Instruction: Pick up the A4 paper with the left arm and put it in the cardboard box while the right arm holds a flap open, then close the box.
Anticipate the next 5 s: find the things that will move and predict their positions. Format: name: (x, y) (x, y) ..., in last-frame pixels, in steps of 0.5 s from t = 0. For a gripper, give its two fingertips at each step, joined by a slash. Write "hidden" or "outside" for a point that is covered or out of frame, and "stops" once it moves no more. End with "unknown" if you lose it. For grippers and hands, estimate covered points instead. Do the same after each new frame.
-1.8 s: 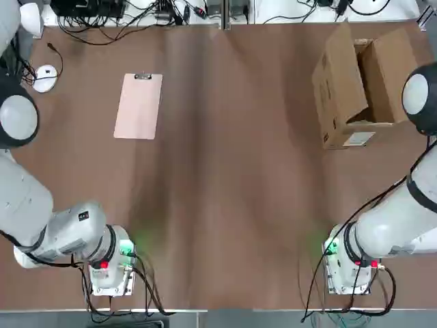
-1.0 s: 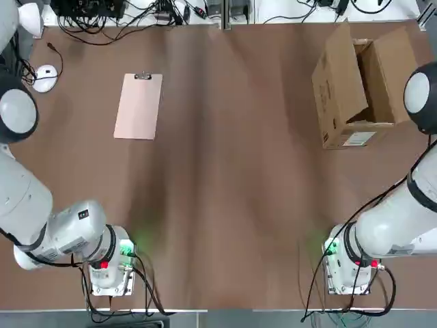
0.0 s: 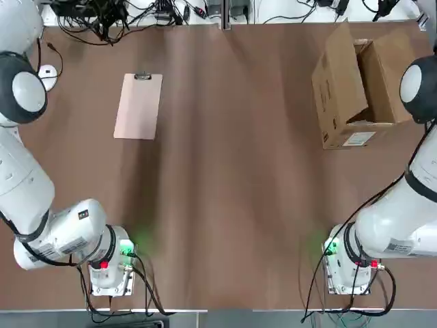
pink A4 clipboard: (139, 107) (139, 107) (139, 107) (139, 107) (139, 107) (139, 107) (139, 107) (138, 106) (137, 103) (135, 101) (125, 90)
brown cardboard box: (361, 90) (361, 90) (361, 90) (361, 90) (361, 90) (361, 90) (360, 90) (354, 87) (325, 82) (292, 83) (265, 82)
left gripper: (110, 45)/(113, 42) (123, 67)/(126, 64) (126, 78)/(129, 76) (130, 81)/(135, 78) (135, 81)/(141, 78) (139, 81)/(147, 79) (140, 81)/(149, 79) (142, 80)/(150, 78) (143, 77)/(150, 77) (141, 74)/(149, 74) (132, 61)/(140, 61)
right gripper: (373, 21)/(376, 20) (366, 27)/(371, 25) (375, 33)/(380, 30) (373, 36)/(379, 37) (368, 37)/(374, 43) (364, 39)/(369, 50) (362, 42)/(367, 48) (356, 41)/(360, 43) (328, 31)/(332, 32) (299, 35)/(302, 36) (277, 37)/(280, 38)

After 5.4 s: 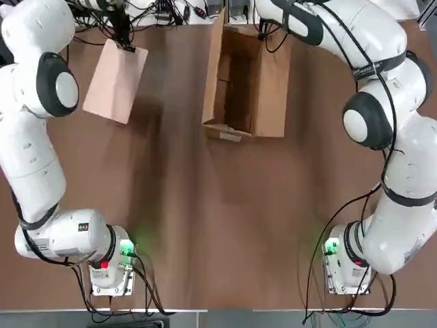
pink A4 clipboard: (116, 81) (104, 70) (107, 66) (129, 66) (150, 64) (170, 60) (190, 56) (212, 47) (226, 47) (234, 54) (240, 60)
brown cardboard box: (244, 82) (240, 83) (235, 92) (231, 95) stops
left gripper: (125, 50)/(133, 51) (118, 38)/(126, 40) (123, 29)/(132, 31) (138, 27)/(147, 28) (155, 21)/(165, 21) (170, 15)/(180, 14) (185, 8)/(195, 6) outside outside outside (240, 12)/(248, 9)
right gripper: (259, 38)/(263, 40) (255, 42)/(258, 43) (251, 52)/(254, 53) (249, 53)/(253, 55) (247, 57)/(251, 58) (269, 44)/(273, 45) (309, 21)/(313, 20) outside outside outside outside

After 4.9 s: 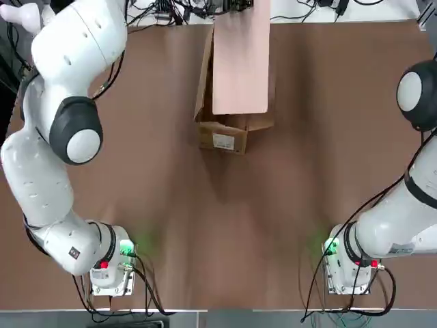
pink A4 clipboard: (241, 59) (235, 64) (229, 68) (225, 75) (224, 80) (225, 85) (226, 91) (226, 98) (226, 105) (227, 112) (227, 112)
left gripper: (240, 10)/(249, 7) (237, 18)/(245, 16) (233, 27)/(241, 25) (230, 32)/(239, 30) (231, 38)/(239, 37) (232, 45)/(240, 45) (233, 53)/(241, 54) (229, 54)/(237, 54) (224, 52)/(230, 52) (218, 51)/(224, 50) (218, 49)/(223, 48)

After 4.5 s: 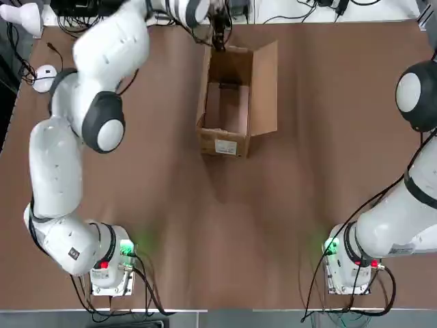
brown cardboard box: (233, 98) (233, 98) (233, 98) (233, 98) (231, 98) (228, 98) (225, 99) (224, 100) stops
left gripper: (218, 51)/(224, 50) (218, 49)/(223, 48) (218, 48)/(223, 47) (219, 49)/(223, 48) (220, 50)/(224, 49) (205, 45)/(209, 44) (192, 53)/(195, 52) (202, 64)/(206, 62) (213, 74)/(216, 72) (215, 76)/(218, 75) (215, 81)/(218, 80)
right gripper: outside outside outside (297, 79)/(301, 80) (281, 85)/(284, 87) (270, 80)/(272, 82) (262, 78)/(264, 78) (252, 84)/(254, 84) (242, 90)/(244, 90) (240, 93)/(242, 93) (240, 93)/(242, 94)

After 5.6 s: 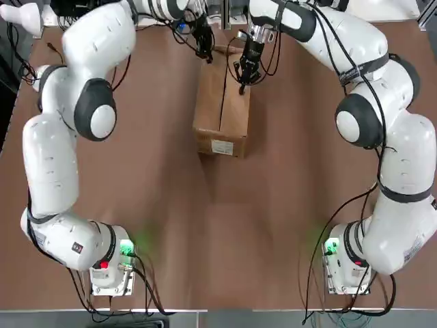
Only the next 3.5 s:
left gripper: (208, 64)/(211, 62) (179, 38)/(182, 37) outside outside outside outside outside outside
right gripper: (240, 94)/(242, 94) (240, 93)/(242, 94) (246, 72)/(250, 75) (277, 35)/(289, 39) outside outside outside (369, 7)/(393, 8)

